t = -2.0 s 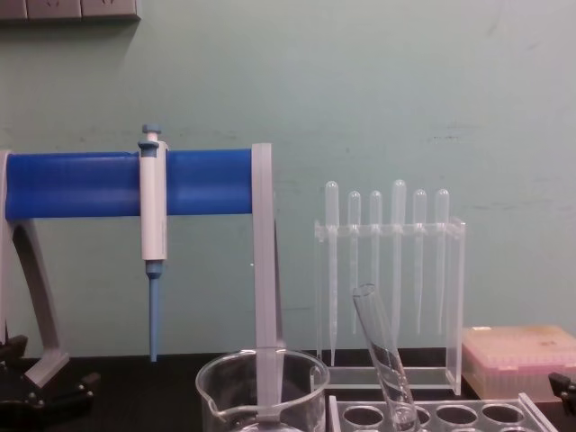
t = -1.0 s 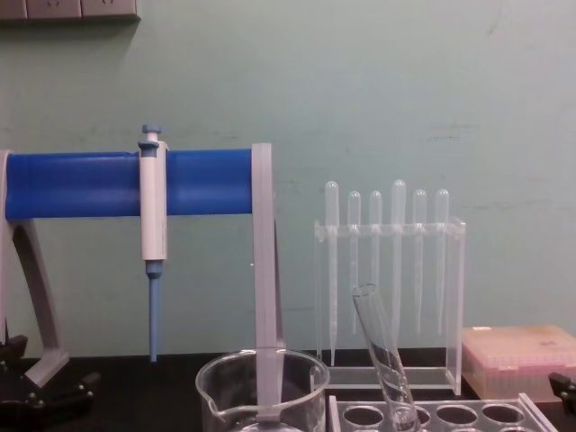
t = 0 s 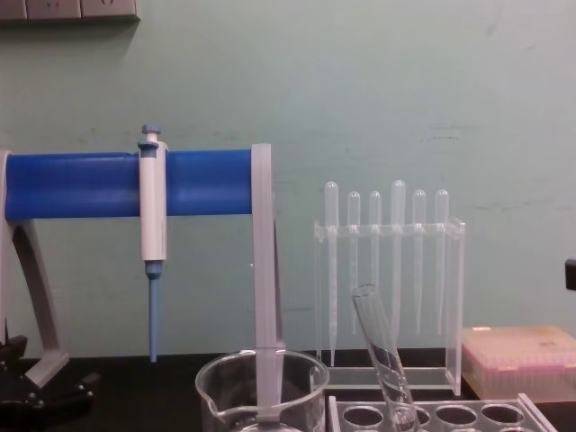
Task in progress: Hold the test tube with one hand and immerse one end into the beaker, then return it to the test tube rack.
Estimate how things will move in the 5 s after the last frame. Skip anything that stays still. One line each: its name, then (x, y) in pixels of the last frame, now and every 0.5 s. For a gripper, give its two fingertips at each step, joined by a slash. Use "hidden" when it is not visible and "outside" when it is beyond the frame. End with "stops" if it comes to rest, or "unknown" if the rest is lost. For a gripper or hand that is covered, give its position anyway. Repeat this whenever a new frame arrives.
glass test tube: (392, 392) (392, 392) (392, 392) (392, 392) (392, 392) (392, 392) (393, 392) (399, 384) (407, 335) (412, 245) (414, 222)
robot's right gripper: (574, 280)/outside (540, 366)/(535, 291) (455, 397)/(456, 331) (393, 389)/(405, 331) (370, 391)/(385, 334) (370, 386)/(384, 335) (374, 371)/(381, 345) (379, 364)/(382, 350) (392, 285)/(397, 276) (402, 182)/(407, 178) (405, 167)/(409, 163)

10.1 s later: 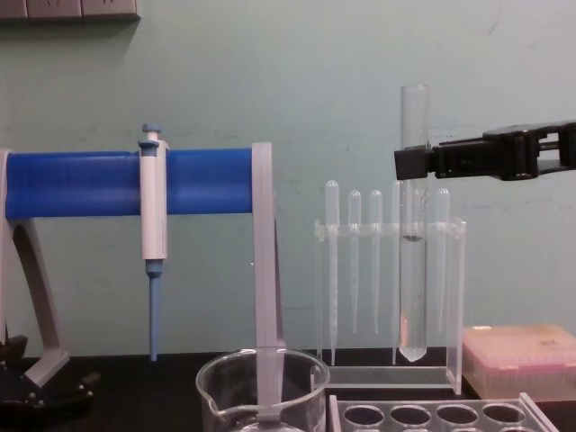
glass test tube: (414, 223) (414, 223) (414, 223) (414, 223) (414, 223) (414, 223) (411, 219) (364, 196) (291, 208) (269, 265) (272, 323)
robot's right gripper: (404, 168)/(409, 165) (404, 169)/(409, 165) (404, 169)/(409, 165) (404, 169)/(409, 165) (404, 168)/(409, 165) (404, 169)/(409, 165) (404, 169)/(409, 165) (353, 125)/(358, 123) (267, 152)/(275, 148) (255, 216)/(263, 209) (263, 281)/(271, 271)

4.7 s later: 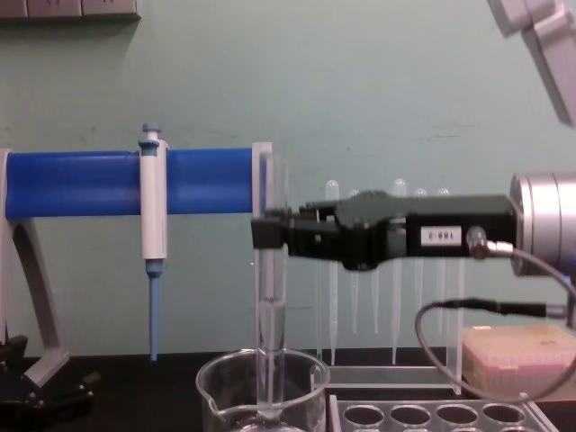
glass test tube: (272, 288) (272, 347) (274, 378) (272, 387) stops
robot's right gripper: (261, 237)/(270, 228) (260, 301)/(269, 289) (263, 336)/(272, 324) (260, 353)/(269, 341) stops

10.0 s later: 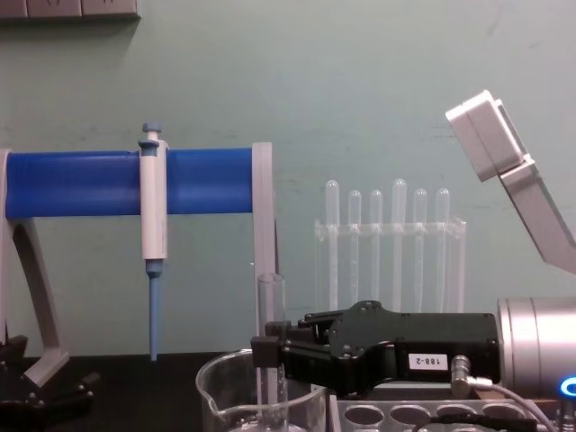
glass test tube: (272, 390) (272, 390) (272, 390) (272, 390) (272, 390) (272, 390) (272, 390) (272, 390) (272, 390) (272, 390) (268, 366)
robot's right gripper: (260, 352)/(269, 339) (260, 352)/(269, 339) (260, 352)/(269, 339) (260, 352)/(269, 339) (260, 352)/(269, 339) (260, 352)/(269, 339) (260, 352)/(269, 339) (260, 352)/(269, 339) (260, 352)/(269, 339) (260, 352)/(269, 339) (256, 334)/(265, 322)

